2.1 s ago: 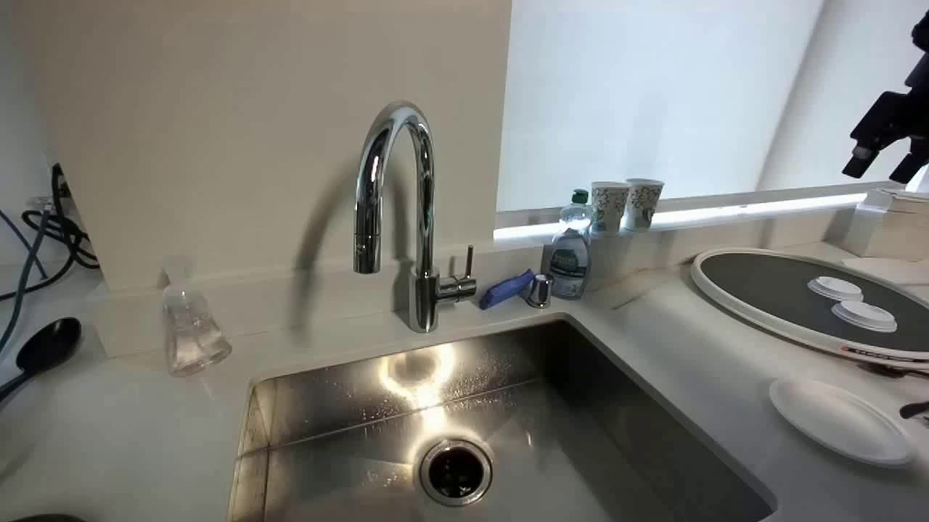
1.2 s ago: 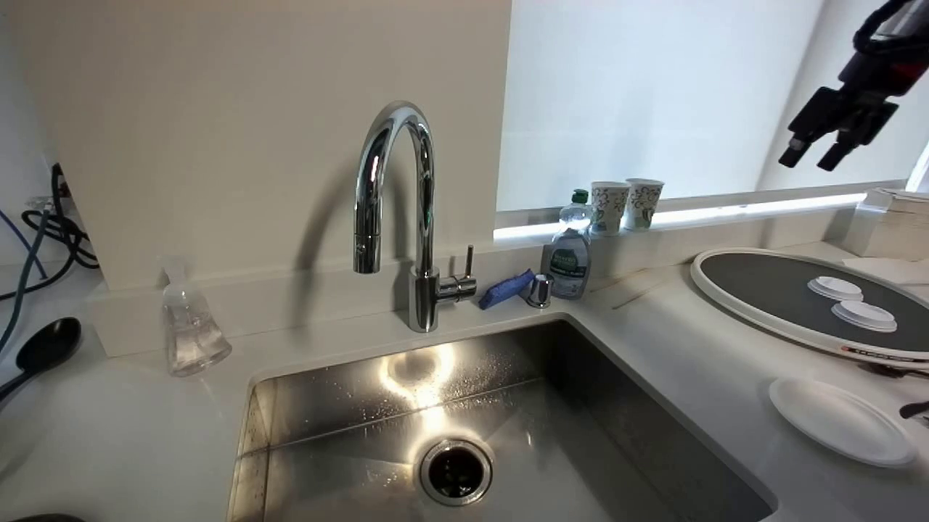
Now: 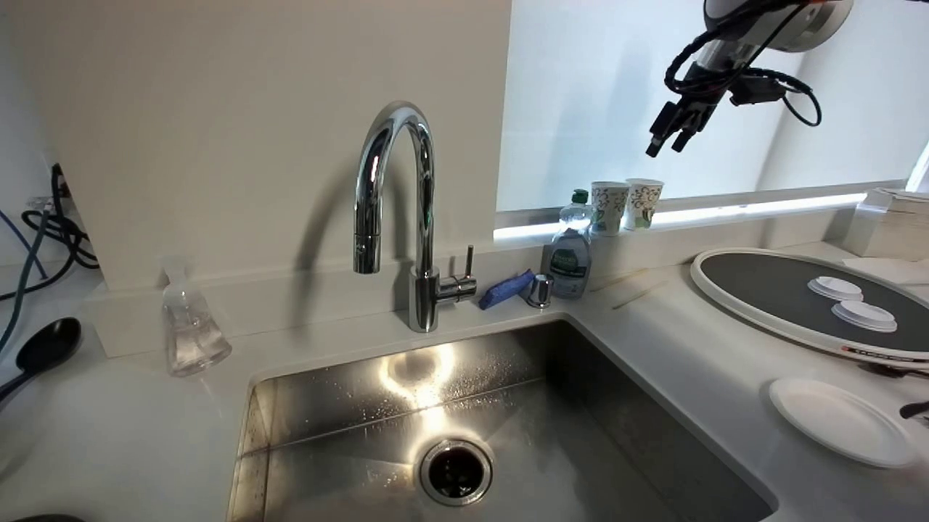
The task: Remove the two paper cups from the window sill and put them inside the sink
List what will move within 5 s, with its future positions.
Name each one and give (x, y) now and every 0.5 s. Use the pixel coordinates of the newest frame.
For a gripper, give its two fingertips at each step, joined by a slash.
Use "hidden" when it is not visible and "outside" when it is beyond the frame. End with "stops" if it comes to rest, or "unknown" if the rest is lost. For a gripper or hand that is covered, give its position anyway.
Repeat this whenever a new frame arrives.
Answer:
gripper: (677, 151)/(654, 156) (653, 152)/(633, 158) stops

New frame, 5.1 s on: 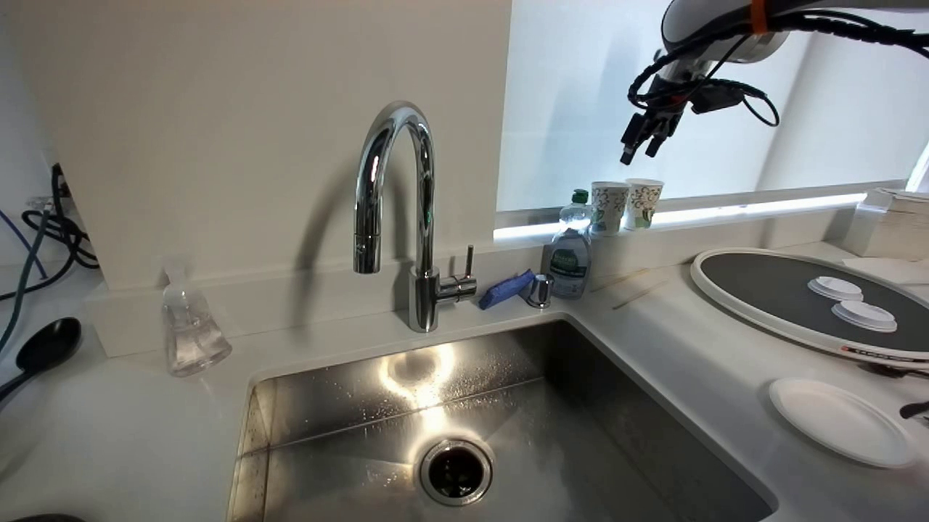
patterned paper cup: (607, 206) (607, 206) (607, 206) (607, 206) (607, 206) (607, 206) (608, 206) (613, 204) (614, 202) (617, 197) (626, 181)
patterned paper cup: (642, 203) (642, 203) (642, 203) (642, 203) (642, 203) (641, 202) (639, 202) (638, 204) (640, 201) (643, 196) (651, 179)
gripper: (651, 156)/(628, 164) (645, 158)/(621, 167) (646, 163)/(621, 173) (646, 169)/(621, 179) (644, 175)/(619, 186) (642, 183)/(618, 193) (631, 193)/(622, 197) (626, 192)/(625, 192) (628, 191)/(627, 191) (631, 184)/(629, 185) (640, 166)/(639, 167)

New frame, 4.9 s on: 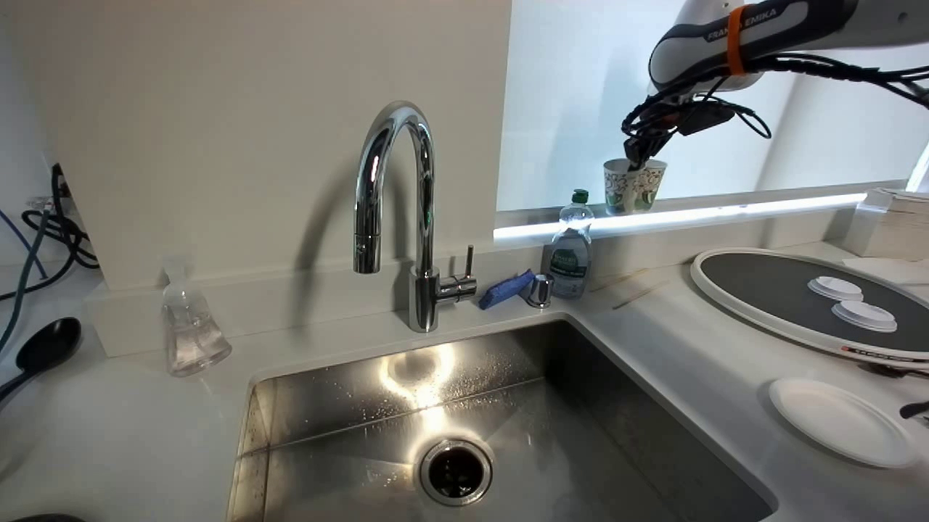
patterned paper cup: (621, 187) (639, 164) (645, 145) (659, 143) (665, 160) (669, 164) (669, 164) (669, 164) (669, 164) (662, 162) (652, 171)
patterned paper cup: (646, 186) (664, 161) (665, 146) (674, 144) (677, 160) (681, 164) (681, 164) (681, 164) (681, 164) (671, 161) hidden
gripper: (636, 173)/(634, 173) (653, 149)/(652, 149) (656, 130)/(656, 130) (669, 125)/(668, 126) (672, 146)/(672, 146) (675, 149)/(675, 149) (675, 149)/(675, 149) (675, 149)/(675, 149) (675, 149)/(675, 149) (663, 144)/(663, 145) (656, 148)/(656, 148)

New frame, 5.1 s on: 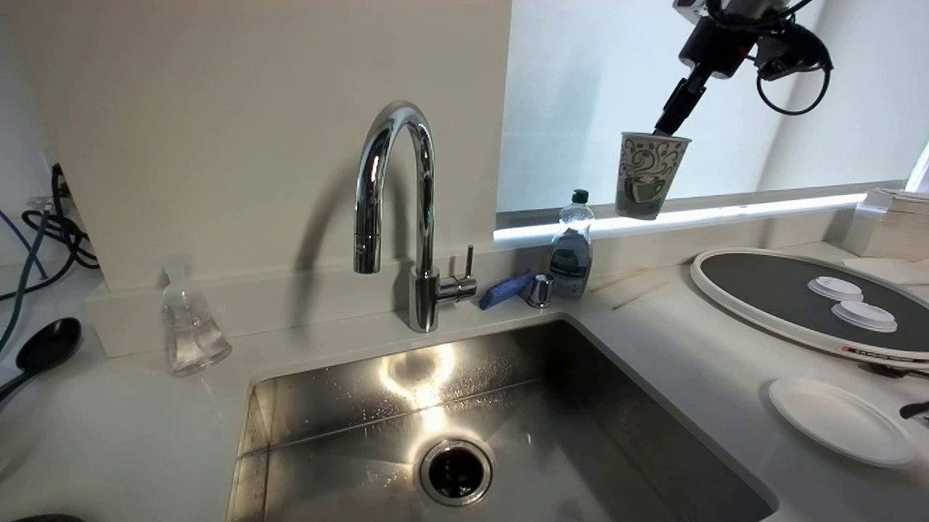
patterned paper cup: (649, 175) (619, 226) (609, 239) (589, 262) (567, 287) (545, 311) (534, 319) (534, 322) (536, 349) (527, 371) (525, 390)
patterned paper cup: hidden hidden hidden hidden hidden (560, 302) (553, 309) (553, 312) (555, 336) (548, 358) (546, 376)
gripper: (649, 157)/(649, 158) (617, 208)/(617, 209) (607, 221)/(607, 222) (605, 223)/(606, 223) (584, 253)/(584, 254) (551, 287)/(550, 288) (542, 297)/(541, 298) (543, 298)/(542, 299) (545, 326)/(544, 328) (536, 347)/(534, 348) (535, 367)/(533, 368)

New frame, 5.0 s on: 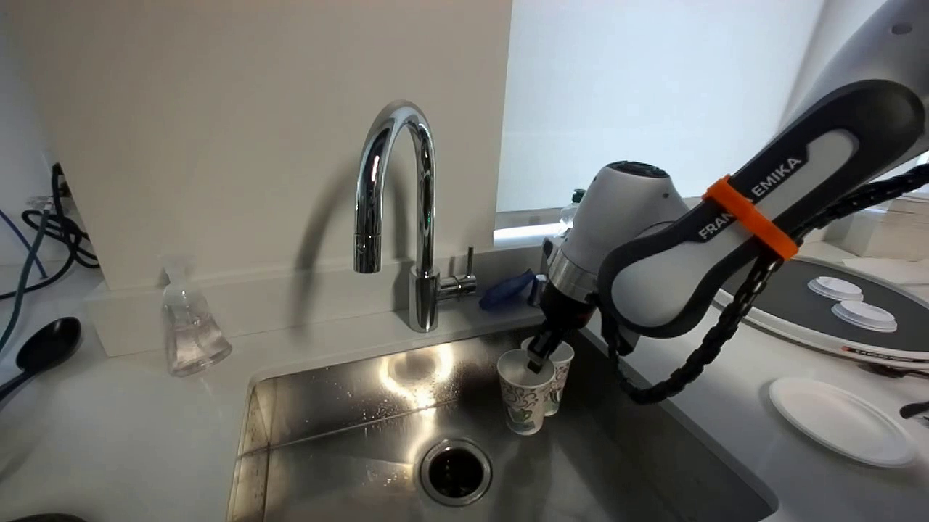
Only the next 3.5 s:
patterned paper cup: (525, 390) (519, 398) (516, 402) (513, 404) stops
gripper: (535, 367)/(533, 368) (529, 376)/(528, 377) (525, 382)/(524, 383) (523, 382)/(521, 384) (532, 378)/(520, 393) (536, 357)/(510, 385) (531, 340)/(505, 366) (543, 320)/(516, 346)

